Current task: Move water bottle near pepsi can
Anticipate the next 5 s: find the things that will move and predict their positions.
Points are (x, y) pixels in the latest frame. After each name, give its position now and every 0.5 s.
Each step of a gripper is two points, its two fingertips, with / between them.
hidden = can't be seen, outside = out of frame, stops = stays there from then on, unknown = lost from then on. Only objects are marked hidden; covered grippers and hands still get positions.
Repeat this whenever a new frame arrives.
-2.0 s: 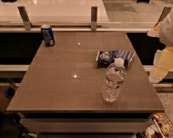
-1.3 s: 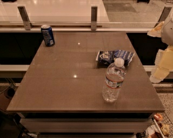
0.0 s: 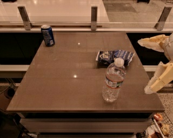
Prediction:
clear plastic water bottle: (114, 81) (114, 81) (114, 81) (114, 81) (114, 81) (114, 81) (114, 81) (113, 80) (112, 78) (111, 78) (113, 70)
robot gripper: (138, 42)/(146, 92) (130, 47)/(136, 94) (124, 51)/(130, 96) (122, 53)/(130, 97) (121, 54)/(129, 99) (118, 54)/(124, 98) (112, 59)/(116, 95) (109, 65)/(111, 85) (109, 65)/(109, 82) (108, 66)/(109, 83) (110, 58)/(110, 73)

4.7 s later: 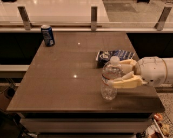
clear plastic water bottle: (111, 79) (114, 65) (116, 52) (115, 42) (111, 34) (102, 30) (94, 29) (87, 29) (80, 29) (72, 29) (68, 30)
robot gripper: (108, 66)/(108, 83) (111, 54)/(110, 68) (114, 42)/(112, 54) (112, 32)/(110, 42) (106, 25)/(104, 34) (97, 21)/(95, 29) (90, 21)/(88, 28) (83, 21)/(82, 28) (76, 21)/(74, 28) (69, 21)/(66, 28) (64, 22)/(61, 29)

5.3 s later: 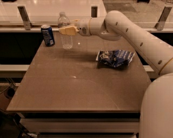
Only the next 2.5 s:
clear plastic water bottle: (65, 31) (63, 34) (61, 34) (61, 34) (61, 34) (63, 34)
robot gripper: (62, 23)/(59, 30) (59, 26)/(57, 33) (58, 27)/(55, 33) (57, 27)/(55, 33) (57, 26)/(53, 35) (58, 25)/(51, 38)

